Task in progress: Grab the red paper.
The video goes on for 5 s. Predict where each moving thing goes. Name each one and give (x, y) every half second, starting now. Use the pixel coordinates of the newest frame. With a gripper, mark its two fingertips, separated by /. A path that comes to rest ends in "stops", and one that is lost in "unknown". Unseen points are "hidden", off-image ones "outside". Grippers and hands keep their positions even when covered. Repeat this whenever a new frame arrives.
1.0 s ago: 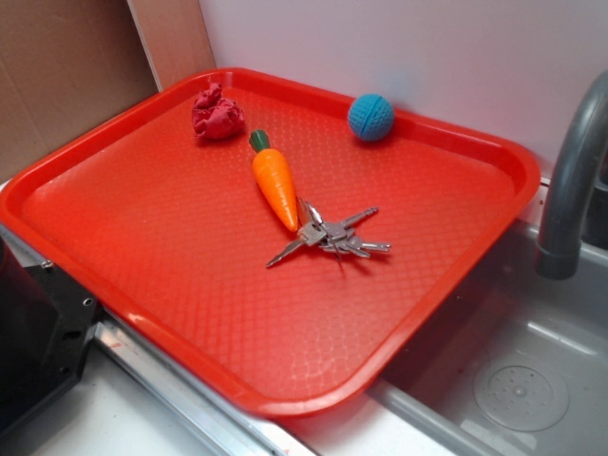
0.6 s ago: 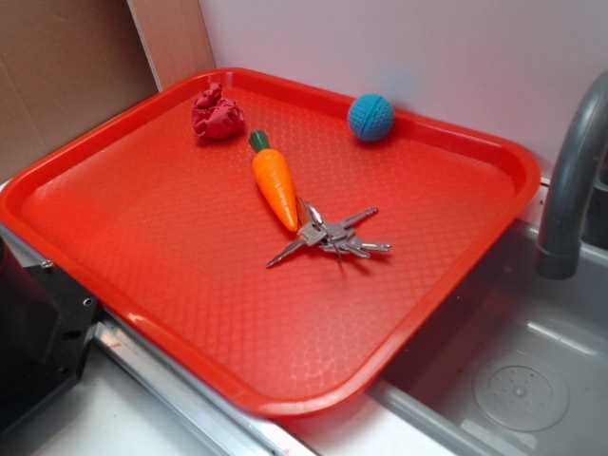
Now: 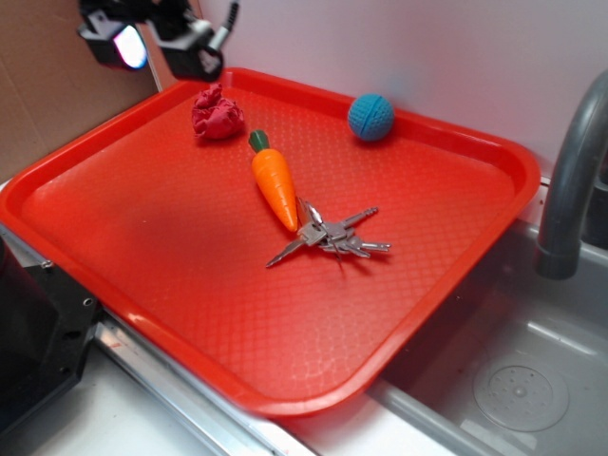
crumpled red paper: (218, 114) (218, 114) (218, 114) (218, 114) (224, 109) (263, 95) hidden (282, 90) stops
orange toy carrot: (274, 180) (274, 180) (274, 180) (274, 180) (277, 180) (273, 160) (292, 132) (285, 140) (282, 156) (282, 145) (282, 147)
robot's right gripper: (130, 71)/(191, 79) (144, 103)/(201, 106) (147, 103)/(201, 109) (147, 102)/(201, 108) (203, 131)/(255, 139) (243, 123)/(271, 129) (251, 125)/(265, 127) (228, 128)/(242, 131) (208, 95)/(236, 98) (205, 84)/(257, 90) (229, 97)/(278, 102)

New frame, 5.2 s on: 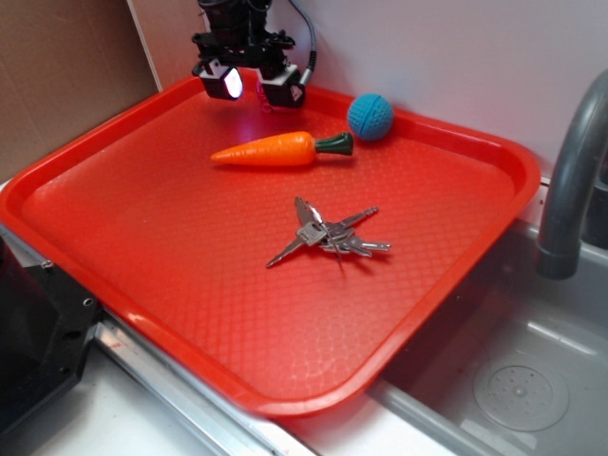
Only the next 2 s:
crumpled red paper: (279, 90) (279, 90) (279, 89) (265, 91) (242, 95)
robot's right gripper: (236, 98)/(285, 103) (258, 100)/(305, 107) (267, 98)/(313, 103) (269, 102)/(307, 106) (244, 98)/(272, 103)

